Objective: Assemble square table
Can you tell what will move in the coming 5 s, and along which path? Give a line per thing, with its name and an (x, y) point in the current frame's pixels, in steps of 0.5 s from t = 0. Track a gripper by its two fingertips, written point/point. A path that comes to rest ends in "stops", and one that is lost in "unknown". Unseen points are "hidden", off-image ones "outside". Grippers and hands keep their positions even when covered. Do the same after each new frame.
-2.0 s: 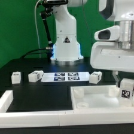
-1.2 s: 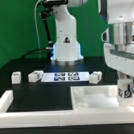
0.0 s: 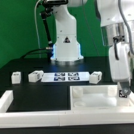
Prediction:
gripper: (130, 85)/(128, 91) (130, 68)/(129, 73) (130, 69)/(129, 74) (115, 64)/(117, 67) (111, 65)/(121, 67) (90, 67)/(105, 67) (88, 68)/(105, 68) (83, 72)/(98, 72) (84, 72)/(99, 74) (85, 74)/(98, 76) (90, 75)/(102, 77)

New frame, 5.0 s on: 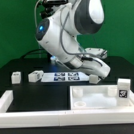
white table leg with tags: (96, 77) (96, 77) (96, 77) (95, 77) (95, 77) (90, 71) (83, 60) (75, 58) (73, 62) (73, 62) (77, 71)
gripper: (90, 75)/(102, 77) (88, 77)/(102, 78) (87, 77)/(101, 78) (90, 78)/(98, 79) (91, 78)/(96, 79) (84, 74)/(90, 74) (80, 64)/(87, 64) (69, 57)/(78, 55) (67, 59)/(77, 58) (67, 55)/(78, 54) (74, 65)/(85, 65)

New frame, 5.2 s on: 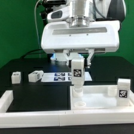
white table leg with tags: (78, 74) (76, 79) (79, 87) (79, 89) (80, 92) (79, 92) (79, 92) (79, 92) (79, 92) (80, 92) (81, 92)
gripper: (73, 67)/(84, 67) (71, 73)/(83, 73) (73, 80)/(85, 80) (76, 83)/(87, 83) (75, 85)/(87, 85) (69, 84)/(94, 86) (68, 84)/(94, 86) (67, 80)/(92, 79) (70, 79)/(96, 77) (70, 83)/(95, 81) (76, 83)/(88, 82)

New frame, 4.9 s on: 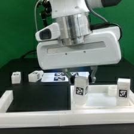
white table leg with tags: (123, 93) (125, 92) (126, 93) stops
white table leg with tags: (81, 92) (82, 92) (81, 93) (82, 93) (82, 93) (82, 93) (82, 93) (82, 92) (84, 94) (83, 94) (83, 94)
gripper: (73, 83)/(91, 82) (77, 83)/(87, 83) (76, 83)/(81, 86) (79, 83)/(81, 87) (76, 82)/(96, 86) (66, 88)/(91, 88) (72, 88)/(86, 88) (76, 88)/(84, 89) (84, 88)/(85, 92) (85, 87)/(87, 94) (80, 88)/(95, 92)

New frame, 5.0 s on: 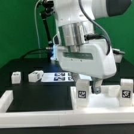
gripper: (80, 88)/(95, 92) (74, 89)/(92, 90) (78, 89)/(86, 91) (84, 89)/(83, 92) (83, 88)/(87, 93) (76, 88)/(93, 92) (76, 90)/(91, 92) (77, 90)/(84, 93) (83, 89)/(82, 93) (79, 88)/(86, 95) (76, 89)/(95, 93)

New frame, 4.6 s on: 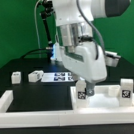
gripper: (79, 87)/(89, 94) (76, 89)/(98, 93) (77, 90)/(90, 93) (78, 90)/(85, 93) (84, 89)/(83, 93) (85, 89)/(81, 94) (88, 83)/(82, 91) (100, 71)/(97, 79) (100, 71)/(97, 79) (98, 73)/(96, 79) (99, 74)/(98, 80)

